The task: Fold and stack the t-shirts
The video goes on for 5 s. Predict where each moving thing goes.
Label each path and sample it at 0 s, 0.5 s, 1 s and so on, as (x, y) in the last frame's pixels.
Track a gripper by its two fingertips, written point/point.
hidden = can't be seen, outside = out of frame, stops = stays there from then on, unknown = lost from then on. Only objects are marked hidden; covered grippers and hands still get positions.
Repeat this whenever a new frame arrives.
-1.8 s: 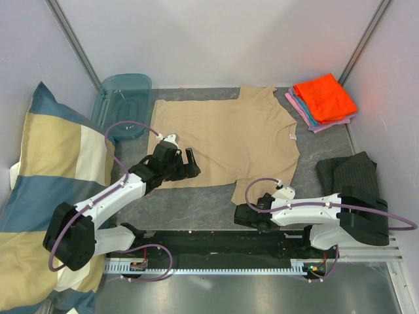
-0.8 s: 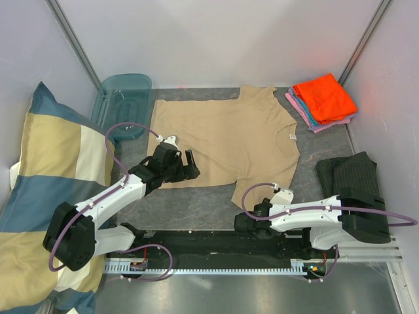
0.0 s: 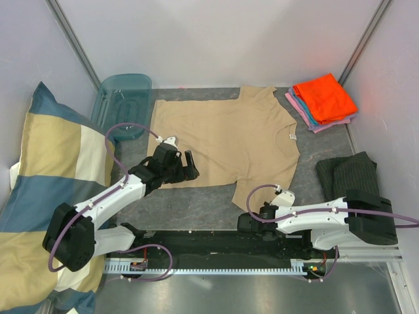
tan t-shirt: (229, 144) (229, 144) (229, 144) (229, 144) (229, 144) (229, 144) (229, 144) (228, 142) (227, 138) (227, 134) (227, 133)
robot's left gripper: (179, 177)/(198, 173) (158, 183)/(176, 174) (144, 195)/(155, 186) (141, 193)/(149, 185) (140, 190)/(147, 183) (141, 186)/(144, 183) (144, 180)/(144, 180) (142, 168)/(142, 168) (142, 166)/(142, 166) (142, 149)/(142, 149) (144, 151)/(144, 151)
robot's right gripper: (267, 221)/(267, 221) (264, 219)/(264, 219) (263, 219)/(263, 219) (263, 219)/(263, 219) (263, 218)/(263, 218) (265, 218)/(265, 218) (266, 212)/(266, 212) (274, 192)/(274, 192) (288, 175)/(288, 175) (296, 167)/(296, 167) (296, 157)/(296, 157)

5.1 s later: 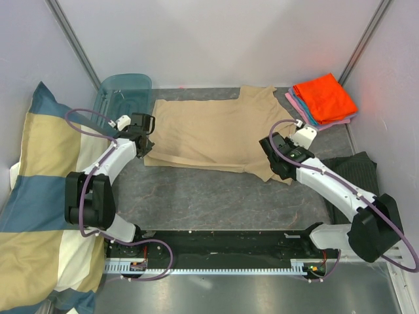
robot's left gripper: (144, 151)/(144, 151) (146, 146)/(146, 146) (146, 144)/(146, 144) (147, 141)/(147, 141) (148, 139)/(148, 139) (150, 137)/(150, 137) (144, 140)/(158, 127) (148, 124)/(164, 111) (159, 154)/(176, 143) stops
robot's right gripper: (295, 156)/(295, 156) (293, 147)/(293, 147) (292, 139)/(292, 139) (292, 134)/(292, 134) (291, 132)/(291, 132) (292, 131)/(292, 131) (292, 125)/(297, 128) (284, 110)/(301, 118) (264, 136)/(281, 140) (260, 150)/(275, 153) (260, 153)/(271, 155)

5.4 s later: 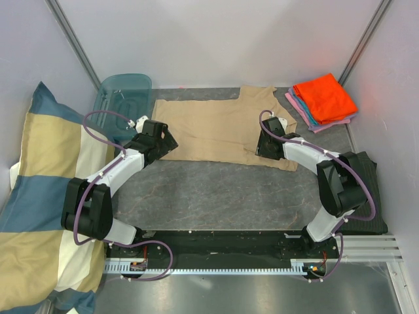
robot's left gripper: (156, 156)/(173, 145) (156, 156)/(173, 145) (156, 157)/(173, 146) (156, 158)/(173, 147) (156, 159)/(173, 148) (155, 160)/(173, 149) (156, 161)/(173, 151) (156, 162)/(173, 151) (152, 161)/(169, 150) (148, 148)/(163, 137) (140, 143)/(152, 134)
robot's right gripper: (260, 154)/(270, 156) (260, 155)/(269, 157) (262, 152)/(266, 153) (263, 150)/(263, 150) (257, 136)/(257, 136) (255, 133)/(255, 133) (252, 132)/(256, 132) (247, 126)/(257, 126) (248, 131)/(263, 132) (255, 145)/(270, 146) (256, 150)/(272, 151)

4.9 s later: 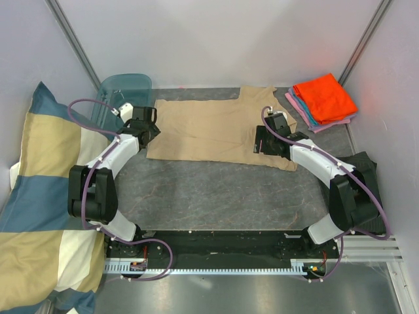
tan t-shirt: (226, 129) (226, 129) (226, 129) (226, 129) (224, 131) (223, 133) (223, 134) (223, 136) (225, 152) (227, 166) (227, 169)
robot's left gripper: (140, 142)/(152, 132) (143, 155)/(153, 148) (146, 157)/(152, 153) (149, 156)/(149, 156) (148, 160)/(148, 160) (147, 168)/(147, 168) (147, 168)/(147, 168) (147, 170)/(147, 170) (148, 184)/(148, 184) (145, 195)/(145, 195) (139, 202)/(139, 202)
robot's right gripper: (256, 149)/(272, 151) (256, 153)/(271, 154) (255, 152)/(271, 154) (255, 154)/(270, 156) (255, 156)/(270, 158) (258, 157)/(273, 159) (260, 153)/(275, 155) (258, 155)/(272, 157) (258, 176)/(272, 179) (258, 197)/(274, 200) (264, 201)/(279, 204)

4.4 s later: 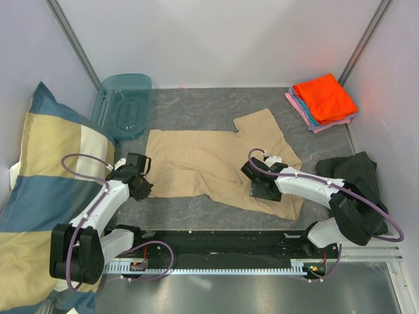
tan t-shirt: (227, 166) (227, 169) (226, 172) stops
robot's left gripper: (147, 194)/(147, 194) (140, 201)/(140, 201) (137, 203)/(137, 203) (132, 195)/(135, 191) (124, 188)/(131, 178) (135, 170)/(143, 162) (138, 154)/(148, 145) (143, 144)/(153, 135) stops
robot's right gripper: (258, 196)/(273, 199) (264, 201)/(279, 204) (267, 202)/(283, 205) (269, 190)/(286, 193) (269, 187)/(286, 190) (251, 171)/(268, 173) (250, 154)/(267, 155) (257, 112)/(274, 115) (262, 114)/(278, 116) (260, 113)/(274, 115) (259, 111)/(273, 113)

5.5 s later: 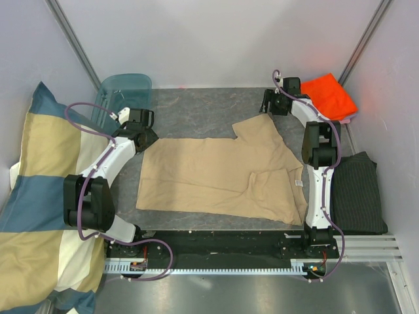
robot's left gripper: (142, 147)/(153, 139) (142, 149)/(152, 141) (141, 151)/(151, 143) (138, 140)/(151, 130) (141, 141)/(155, 135) (142, 143)/(153, 139) (150, 138)/(150, 138) (145, 139)/(150, 137) (141, 139)/(148, 137) (145, 138)/(151, 136) (149, 136)/(155, 134)
robot's right gripper: (260, 113)/(273, 114) (260, 114)/(272, 115) (263, 118)/(268, 118) (266, 120)/(266, 120) stops

